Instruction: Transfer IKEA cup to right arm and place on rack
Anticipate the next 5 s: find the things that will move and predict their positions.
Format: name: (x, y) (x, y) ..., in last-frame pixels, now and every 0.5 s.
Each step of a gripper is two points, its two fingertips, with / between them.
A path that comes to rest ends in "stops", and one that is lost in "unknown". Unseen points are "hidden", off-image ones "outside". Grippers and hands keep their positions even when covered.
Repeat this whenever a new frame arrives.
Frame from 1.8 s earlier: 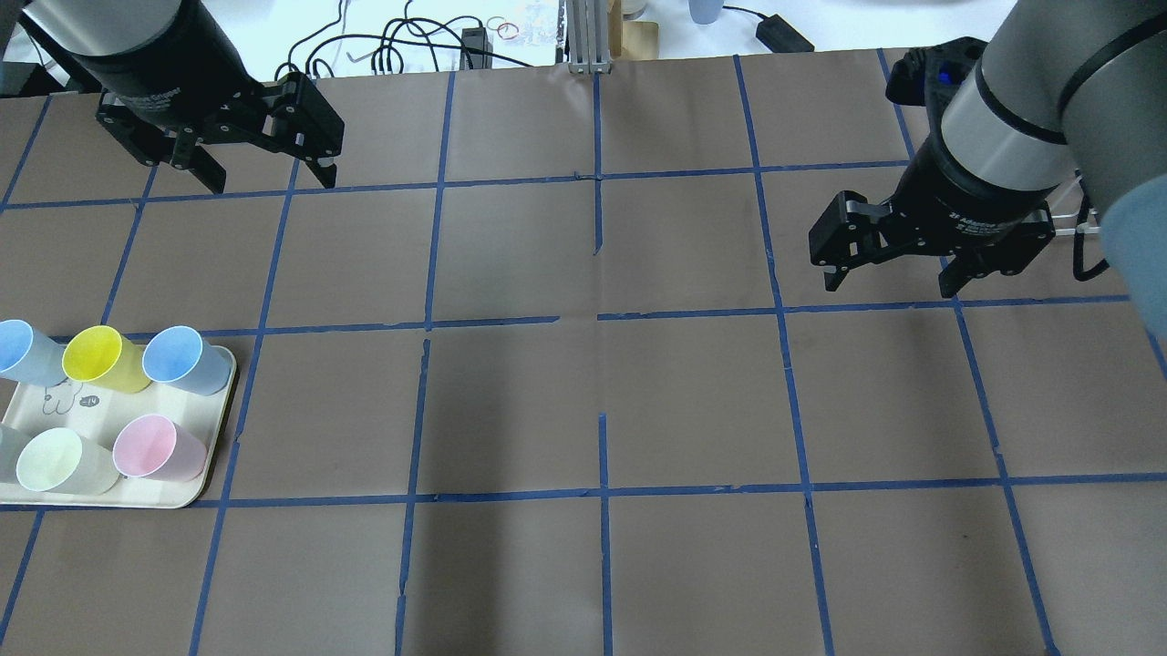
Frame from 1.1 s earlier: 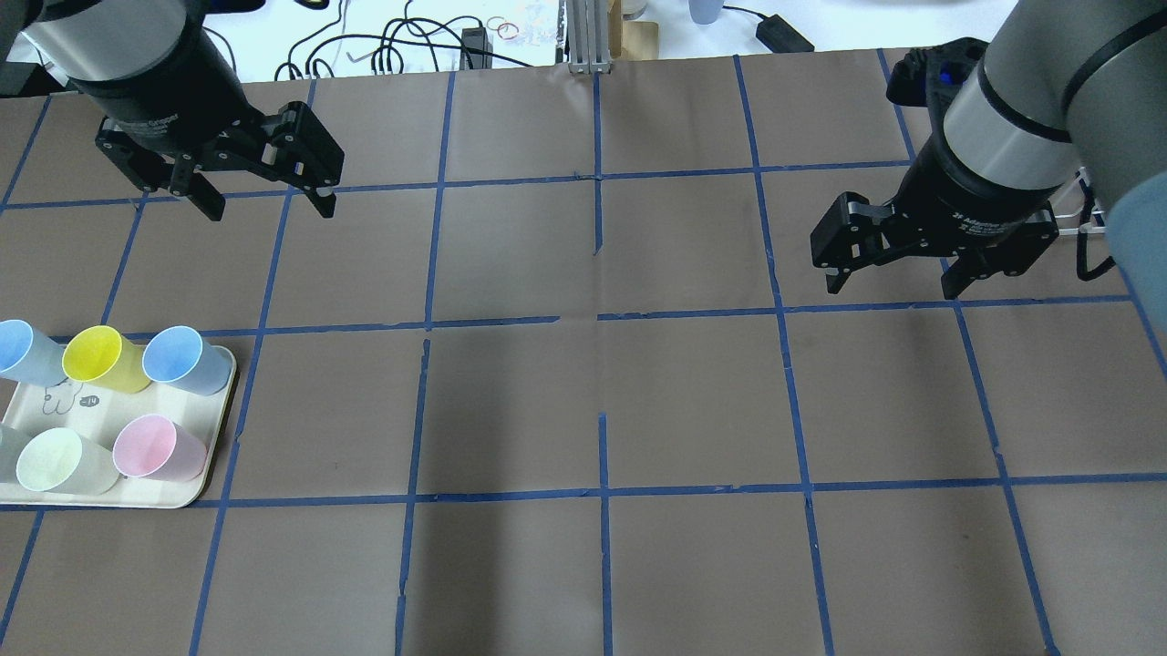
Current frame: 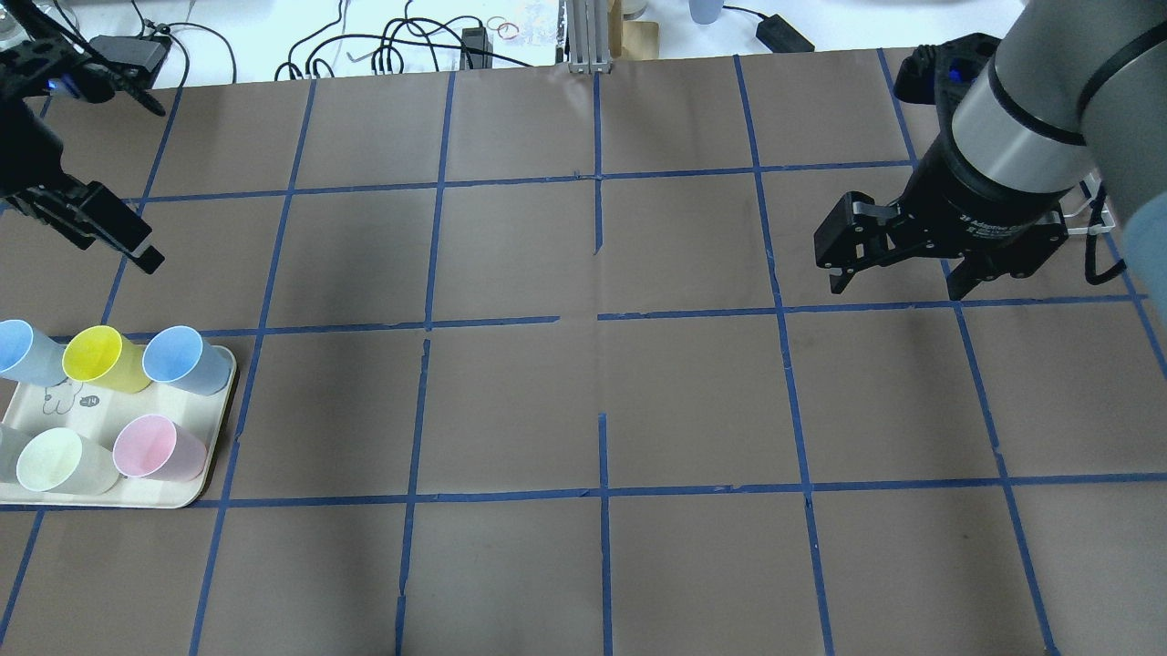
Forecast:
light blue plastic cup: (186, 361) (186, 361) (186, 361) (186, 361) (186, 360) (187, 358) (184, 346) (225, 306) (350, 253) (463, 215) (529, 193)
robot's left gripper: (90, 241)/(153, 263) (110, 263)/(161, 295) (109, 292)/(147, 329) (133, 298)/(169, 333) (143, 313)/(174, 343) (161, 331)/(174, 344) (163, 330)/(164, 331) (181, 293)/(182, 293) (322, 256)/(323, 256) (452, 222)/(452, 221) (529, 199)/(528, 198)
robot's right gripper: (840, 283)/(947, 290) (842, 286)/(949, 292) (842, 281)/(949, 287) (842, 281)/(949, 287) (840, 282)/(947, 289) (789, 277)/(888, 292) (682, 249)/(766, 286) (627, 212)/(688, 275) (609, 183)/(643, 266) (667, 143)/(682, 232) (687, 115)/(691, 202)

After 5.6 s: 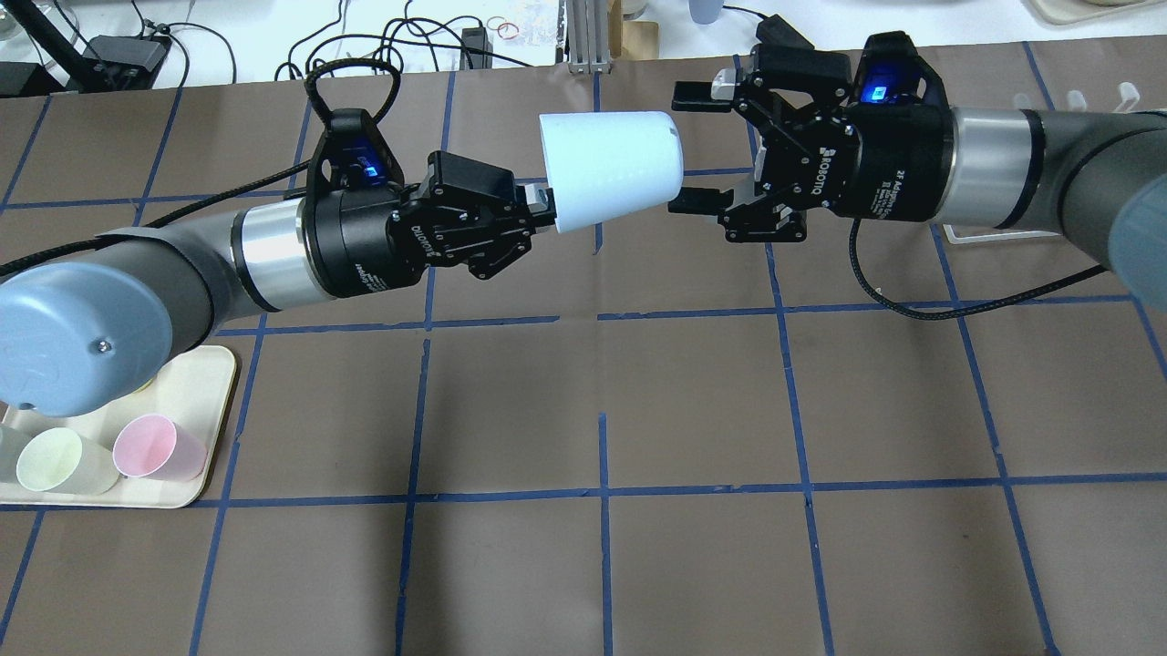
light blue plastic cup: (609, 168) (614, 173) (615, 173) (615, 173) (615, 176) (616, 174) (686, 191) (772, 214) (862, 238) (983, 236) (1039, 193)
robot's left gripper: (587, 201)/(587, 199) (590, 206)/(590, 205) (591, 207)/(591, 205) (591, 207)/(591, 205) (591, 208)/(591, 207) (592, 214)/(590, 202) (574, 245)/(565, 176) (546, 279)/(567, 212) (490, 305)/(541, 269) (413, 263)/(489, 257) (296, 234)/(389, 237)
robot's right gripper: (671, 100)/(668, 195) (664, 95)/(661, 195) (648, 106)/(647, 208) (642, 116)/(643, 211) (636, 127)/(637, 200) (637, 125)/(639, 198) (671, 101)/(670, 175) (759, 111)/(763, 180) (859, 192)/(894, 229) (976, 212)/(1030, 211) (1023, 170)/(1080, 155)

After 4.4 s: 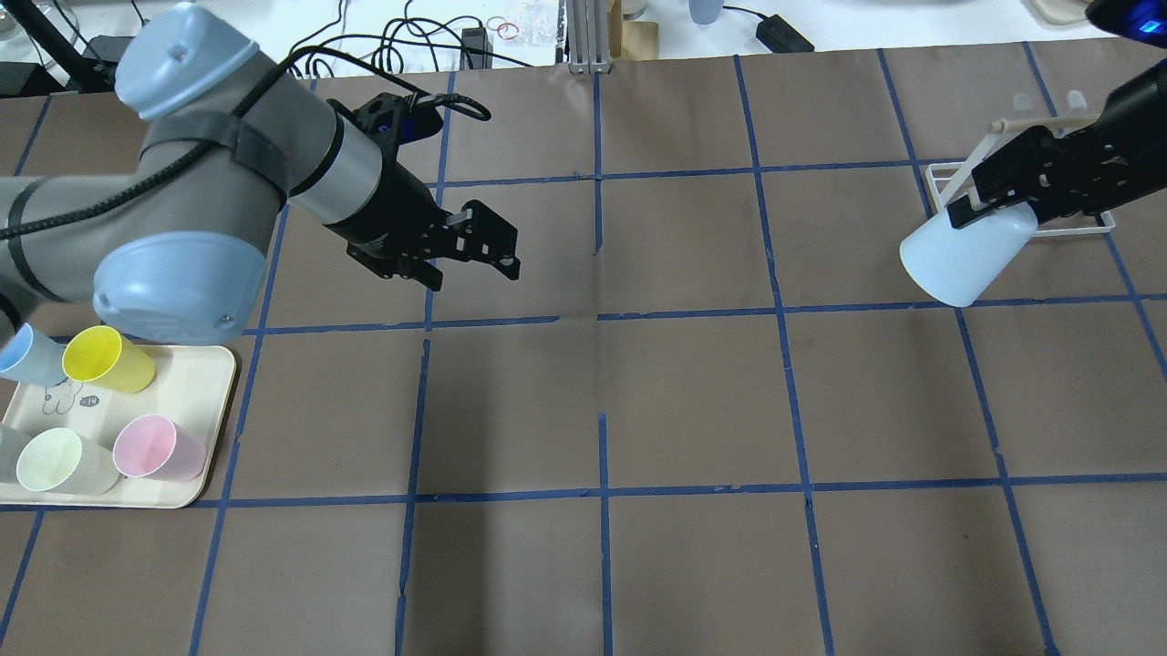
light blue plastic cup: (966, 248) (1031, 200) (1047, 183) (1057, 170) (1065, 159) (1061, 167) (1053, 179) (1047, 189) (1037, 197) (1029, 198) (1027, 197)
robot's left gripper: (442, 282)/(512, 272) (318, 232)/(408, 235) (244, 224)/(339, 219) (258, 215)/(355, 216) (282, 230)/(376, 234) (283, 232)/(377, 235) (268, 228)/(365, 230) (246, 226)/(342, 232) stops
robot's right gripper: (954, 216)/(1006, 223) (1018, 178)/(1074, 165) (1033, 155)/(1089, 138) (1041, 138)/(1096, 121) (1056, 142)/(1108, 124) (1049, 147)/(1100, 130) (1040, 159)/(1089, 144) (1037, 170)/(1085, 156) (1034, 179)/(1081, 167) (1025, 185)/(1090, 168) (1038, 185)/(1109, 170)

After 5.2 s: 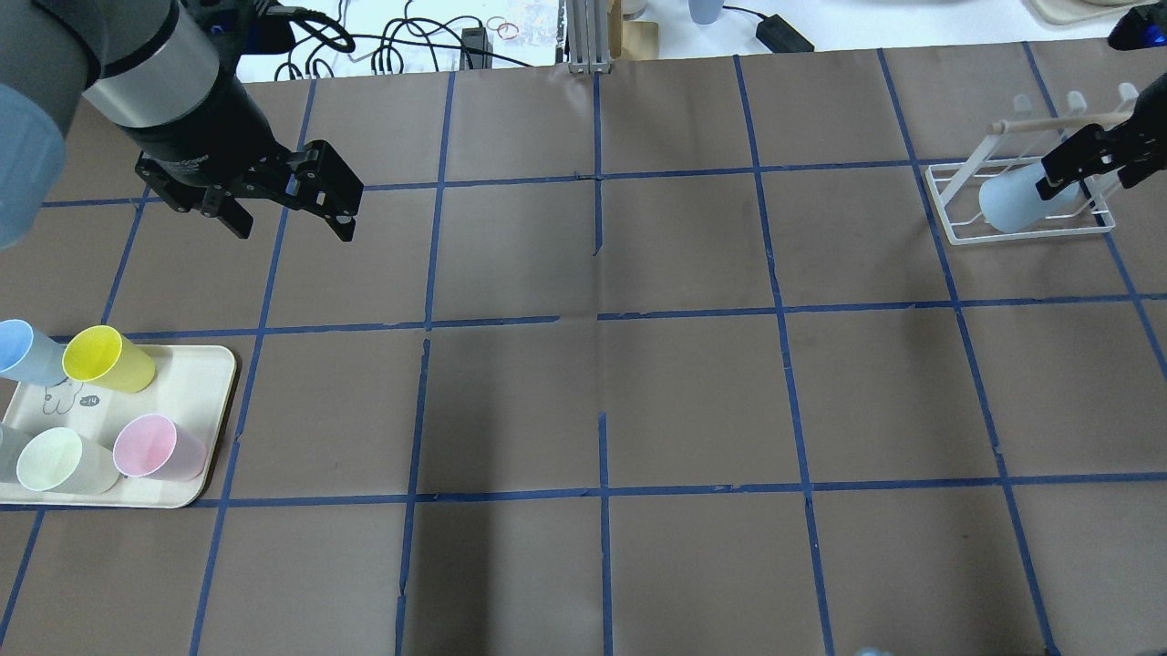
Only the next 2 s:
robot's right gripper: (1047, 189)/(1123, 178) (1001, 210)/(1095, 211) (911, 256)/(1016, 260) (842, 315)/(946, 319) (822, 324)/(927, 330)

